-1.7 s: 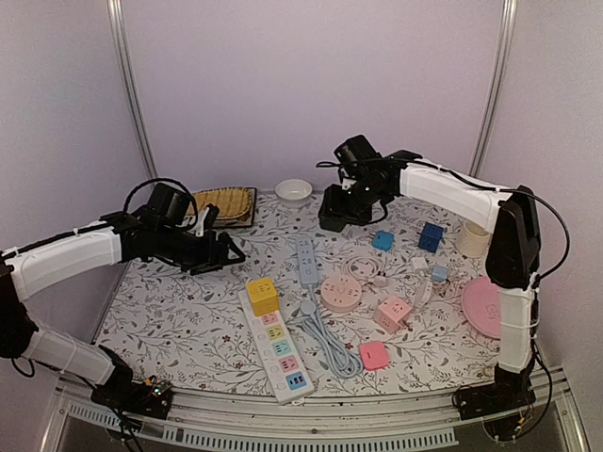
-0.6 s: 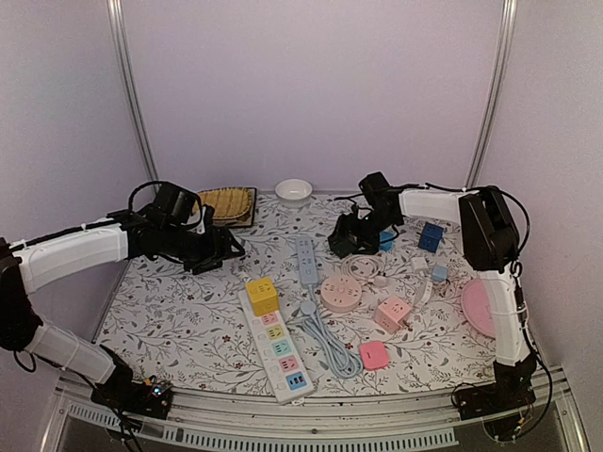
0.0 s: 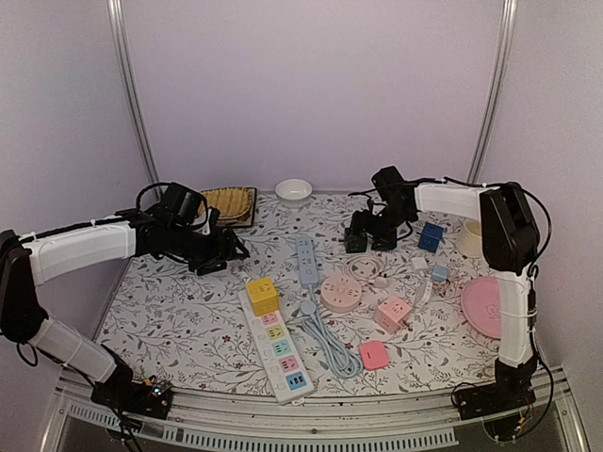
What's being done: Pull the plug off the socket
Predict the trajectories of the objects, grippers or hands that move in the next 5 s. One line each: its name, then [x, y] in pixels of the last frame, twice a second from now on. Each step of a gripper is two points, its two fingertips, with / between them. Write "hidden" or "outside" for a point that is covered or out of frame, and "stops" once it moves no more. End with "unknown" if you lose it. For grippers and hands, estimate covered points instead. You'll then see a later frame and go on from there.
yellow cube adapter: [262, 296] [262, 296] [262, 296] [262, 296] [262, 296] [265, 296] [280, 298] [289, 298] stops
white power strip with colored sockets: [276, 343] [276, 343] [276, 343] [276, 343] [276, 343] [278, 343] [288, 346] [296, 347] stops
robot's left gripper: [227, 265]/[248, 255] [227, 265]/[249, 255] [225, 270]/[247, 262] [237, 273]/[264, 276] [248, 281]/[273, 295] [239, 282]/[270, 287] [266, 291]/[300, 286] [276, 308]/[301, 304] [278, 304]/[309, 298] stops
robot's right gripper: [347, 238]/[373, 247] [337, 218]/[365, 224] [294, 252]/[326, 250] [307, 290]/[342, 290] [309, 312]/[346, 313] [301, 301]/[340, 299] [344, 302]/[380, 296] [354, 320]/[383, 307] [354, 325]/[380, 311] [348, 328]/[372, 315] [326, 333]/[328, 333]

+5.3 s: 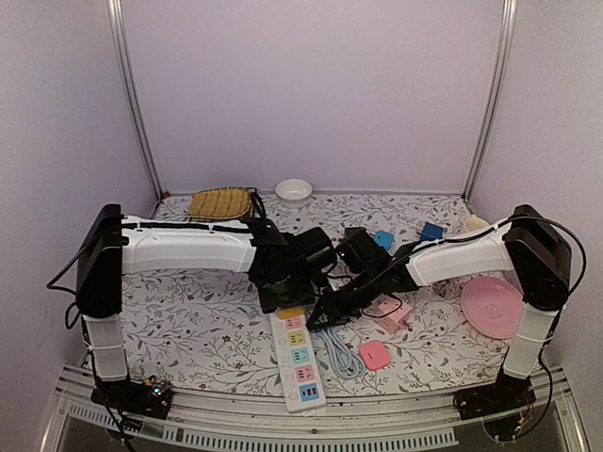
yellow cube adapter: [289, 301] [290, 302] hidden hidden [235, 286] [230, 270] [230, 279] [223, 283] [213, 283] stops
robot's left gripper: [277, 305]/[303, 299] [279, 305]/[304, 296] [287, 297]/[314, 288] [249, 315]/[273, 303] [224, 288]/[243, 274] [221, 275]/[237, 263] [220, 284]/[239, 272] [204, 286]/[228, 275] [194, 288]/[218, 279] [193, 279]/[218, 270] [192, 267]/[219, 257]
robot's right gripper: [308, 328]/[309, 328] [301, 328]/[302, 328] [304, 332]/[305, 332] [308, 318]/[309, 319] [312, 269]/[318, 270] [330, 243]/[347, 251] [350, 234]/[375, 253] [349, 242]/[379, 261] [347, 245]/[378, 265] [353, 244]/[384, 264] [390, 231]/[422, 249]

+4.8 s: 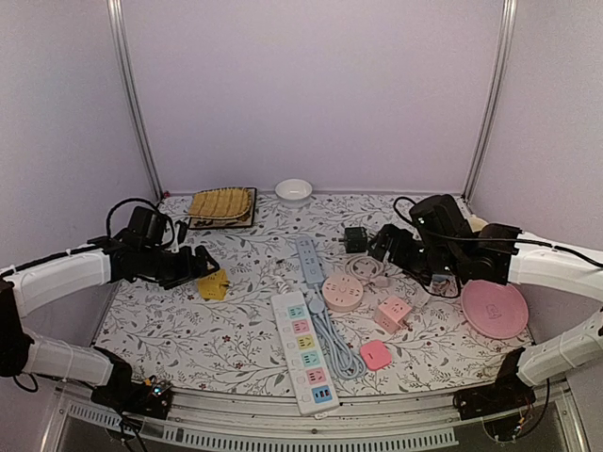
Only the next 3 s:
robot's left gripper: [193, 277]/[219, 268] [177, 246]/[206, 236] [143, 232]/[176, 223] [131, 236]/[165, 230] [131, 236]/[163, 233] [136, 237]/[167, 237] [134, 233]/[166, 232]
robot's right gripper: [369, 245]/[402, 264] [436, 225]/[467, 239] [477, 242]/[507, 255] [461, 233]/[493, 236] stops

